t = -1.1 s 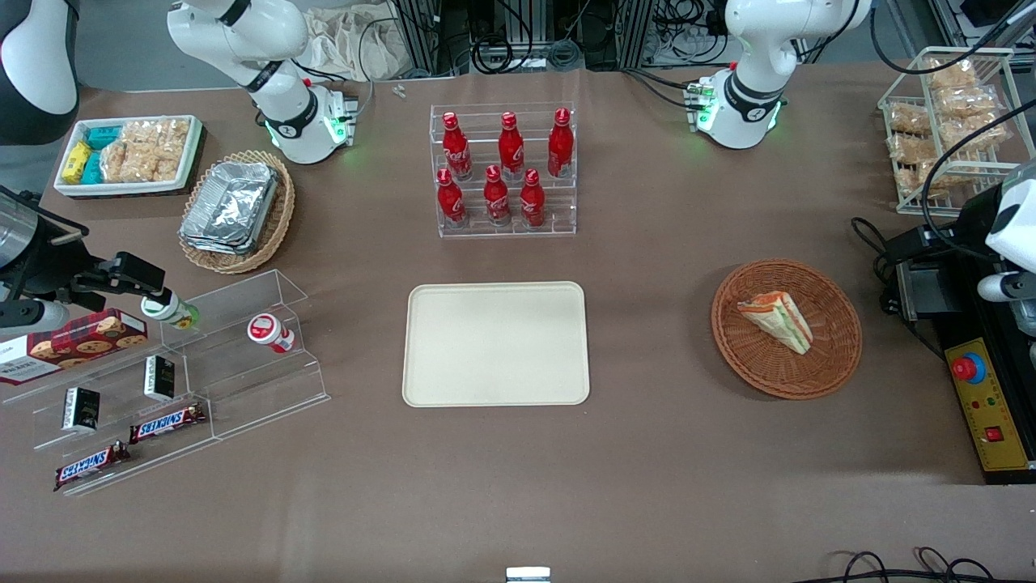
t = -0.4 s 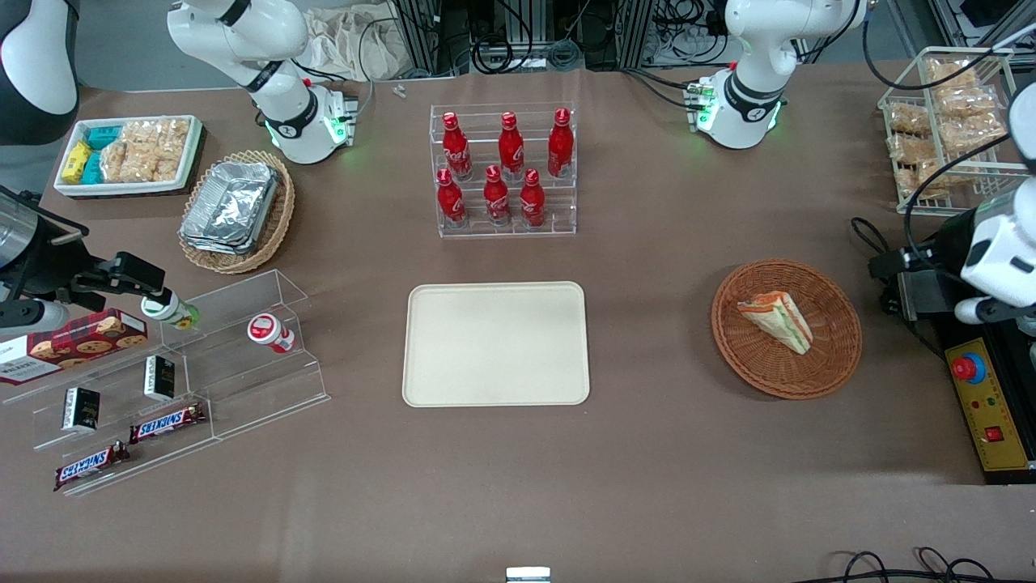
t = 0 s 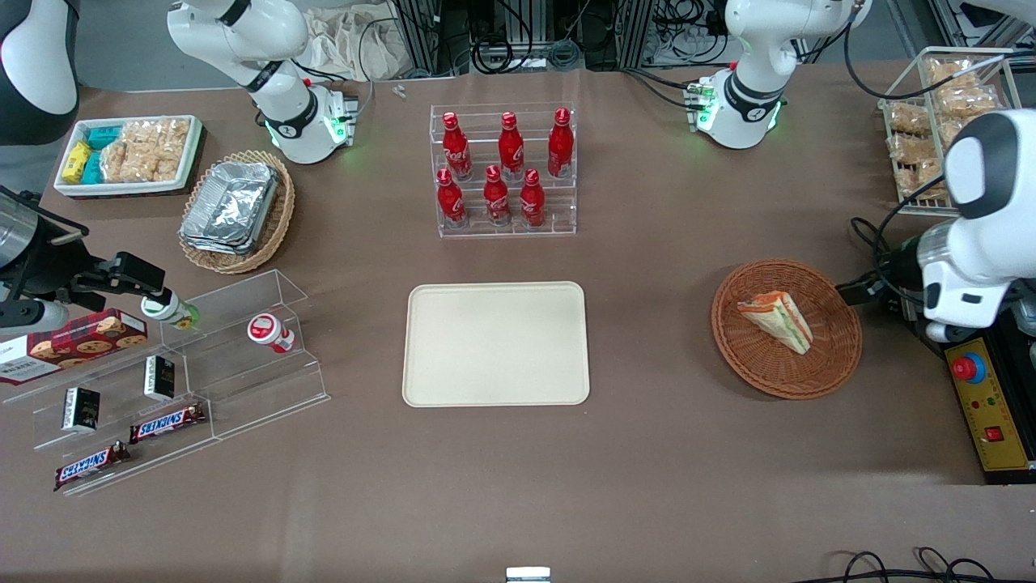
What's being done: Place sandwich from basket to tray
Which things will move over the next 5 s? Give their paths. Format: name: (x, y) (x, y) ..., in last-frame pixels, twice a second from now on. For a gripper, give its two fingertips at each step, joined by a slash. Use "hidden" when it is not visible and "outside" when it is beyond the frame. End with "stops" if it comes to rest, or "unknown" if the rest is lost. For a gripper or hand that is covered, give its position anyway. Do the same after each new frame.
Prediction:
wrapped triangular sandwich: (779, 321) (779, 321) (779, 321) (779, 321) (780, 321) (790, 321) (783, 320) (740, 320) (697, 319) (642, 333) (585, 349)
gripper: (841, 294)/(882, 265) (803, 309)/(833, 279) (779, 314)/(805, 286) (766, 302)/(792, 275) (762, 314)/(786, 291) (773, 313)/(780, 306) (807, 299)/(814, 294) (858, 246)/(869, 242) (701, 269)/(712, 270) (598, 323)/(607, 324) (560, 334)/(569, 334)

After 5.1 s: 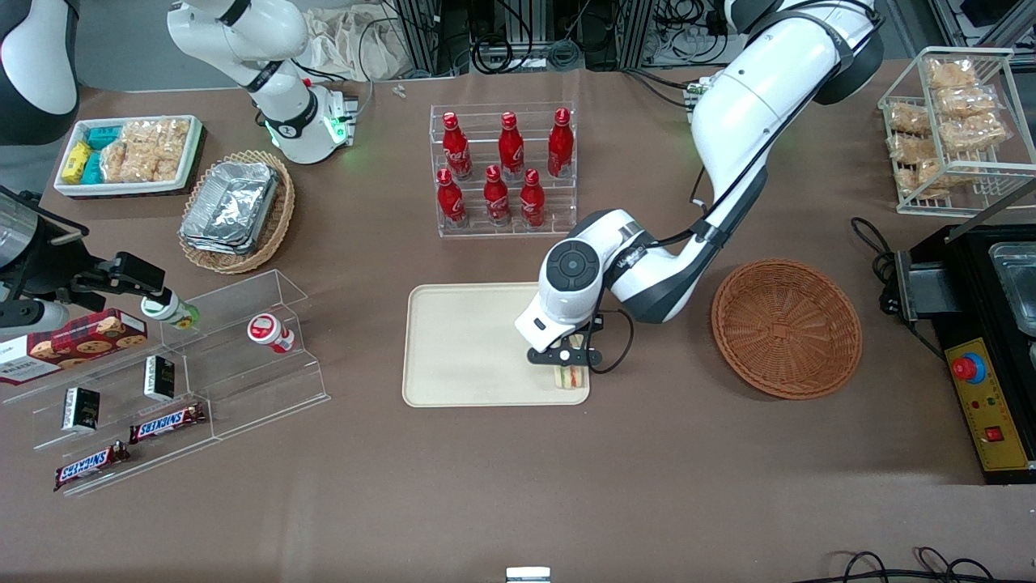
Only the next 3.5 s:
gripper: (560, 334)/(568, 334) (552, 339)/(562, 338) (544, 339)/(569, 338) (535, 345)/(579, 343) (604, 359)/(654, 348) (717, 347)/(772, 333) (833, 312)/(891, 301) (880, 303)/(941, 293)

